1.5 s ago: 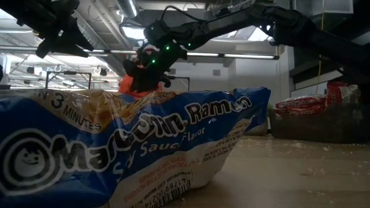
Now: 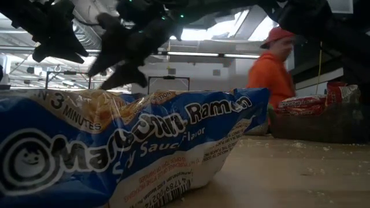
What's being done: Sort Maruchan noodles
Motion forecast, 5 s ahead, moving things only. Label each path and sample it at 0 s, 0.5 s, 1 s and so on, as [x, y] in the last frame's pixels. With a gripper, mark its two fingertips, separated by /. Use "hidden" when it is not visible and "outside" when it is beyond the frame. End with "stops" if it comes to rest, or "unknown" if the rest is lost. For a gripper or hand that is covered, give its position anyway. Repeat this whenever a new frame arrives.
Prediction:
blue Maruchan ramen packet: hidden hidden hidden [120, 98] [132, 81] hidden hidden hidden [123, 112] stops
robot's left gripper: [84, 63]/[88, 58] [83, 65]/[86, 59] [82, 65]/[86, 60] [82, 65]/[85, 60] [81, 66]/[85, 61] [81, 67]/[85, 62] stops
robot's right gripper: [88, 75]/[100, 88] [54, 119]/[84, 138] [67, 131]/[70, 134] [97, 96]/[97, 96] [137, 77]/[137, 77] [125, 68]/[125, 68] [108, 85]/[108, 86] [105, 85]/[113, 93] [123, 78]/[126, 80] [119, 94]/[120, 94] [109, 88]/[111, 90]

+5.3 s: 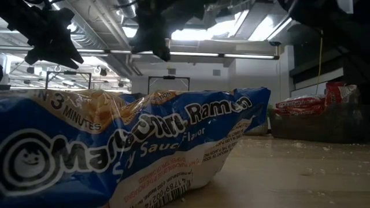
blue Maruchan ramen packet: [116, 144] [116, 144] [121, 145] stops
blue Maruchan ramen packet: hidden hidden hidden hidden hidden hidden [69, 95] [95, 107] [115, 81] [122, 57] [119, 80]
robot's right gripper: [129, 47]/[131, 52] [80, 40]/[102, 76] [68, 135]/[106, 157] [85, 131]/[87, 132] [108, 88]/[109, 90] [78, 104]/[95, 117] [91, 147]/[103, 153] [107, 126]/[107, 126] [125, 71]/[125, 71] [135, 38]/[135, 38] [129, 72]/[129, 72]

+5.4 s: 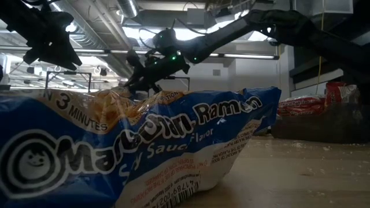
blue Maruchan ramen packet: [124, 145] [124, 145] [124, 145] [124, 145] [124, 145] [124, 145] [121, 139] [118, 132] [115, 126] [117, 126] [123, 126]
robot's right gripper: [123, 85]/[125, 88] [117, 74]/[126, 84] [122, 94]/[128, 97] [150, 38]/[153, 47] [199, 50]/[193, 68] [163, 109]/[175, 131] [173, 150]/[184, 166] [139, 122]/[139, 122] [117, 56]/[117, 56] [117, 59]/[121, 64] [114, 142]/[119, 123]

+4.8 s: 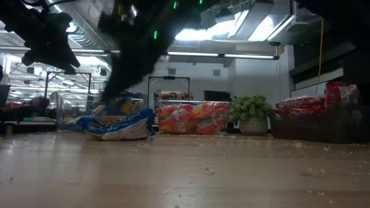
blue Maruchan ramen packet: [118, 126] [129, 126] [124, 107] [108, 61] [98, 53] [88, 71] [88, 87] [73, 102] stops
robot's left gripper: [75, 72]/[79, 68] [73, 74]/[77, 70] [72, 74]/[77, 70] [71, 75]/[76, 71] [71, 75]/[76, 71] [63, 80]/[68, 76] [63, 80]/[68, 76] [63, 80]/[68, 76] [89, 39]/[91, 32] outside outside
robot's right gripper: [103, 98]/[110, 96] [127, 140]/[130, 123] [129, 125]/[129, 124] [114, 54]/[114, 54] [95, 37]/[95, 37] [88, 66]/[88, 66] [89, 71]/[91, 74] [86, 41]/[93, 50] outside outside outside

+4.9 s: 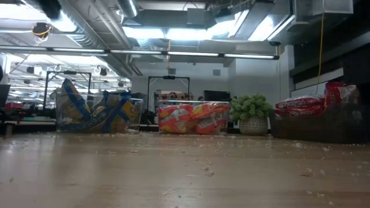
blue Maruchan ramen packet: [114, 103] [112, 102] [108, 102] stops
robot's left gripper: outside [85, 17]/[79, 4] [89, 41]/[82, 29] [85, 45]/[77, 33] [90, 43]/[82, 33] [74, 32]/[62, 20] [82, 37]/[71, 27] [85, 40]/[76, 30] stops
robot's right gripper: outside [285, 0]/[275, 13] [289, 10]/[278, 25] [294, 10]/[282, 25] outside/[289, 2] outside/[297, 0] [294, 30]/[287, 40] [293, 41]/[287, 50] stops

